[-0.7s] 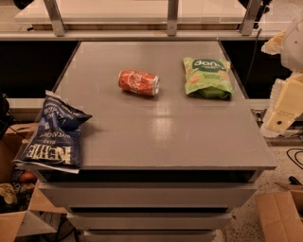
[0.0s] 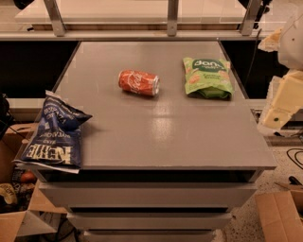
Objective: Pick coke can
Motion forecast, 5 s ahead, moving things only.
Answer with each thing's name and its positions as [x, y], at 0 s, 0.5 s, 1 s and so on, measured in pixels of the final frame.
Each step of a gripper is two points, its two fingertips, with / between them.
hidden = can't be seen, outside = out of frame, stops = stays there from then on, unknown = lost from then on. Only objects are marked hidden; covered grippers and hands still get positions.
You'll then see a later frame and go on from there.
red coke can: [139, 83] [139, 83] [139, 83] [139, 83] [139, 83] [139, 83] [139, 83] [139, 83] [139, 83] [144, 86] [147, 83]
robot gripper: [265, 132]/[259, 47] [230, 121]/[220, 45] [209, 115]/[200, 45] [194, 112]/[189, 44] [179, 109]/[178, 43] [160, 101]/[161, 44] [148, 101]/[150, 48] [139, 104]/[143, 54] [130, 107]/[136, 60] [130, 102]/[133, 78] [133, 98]/[134, 76]

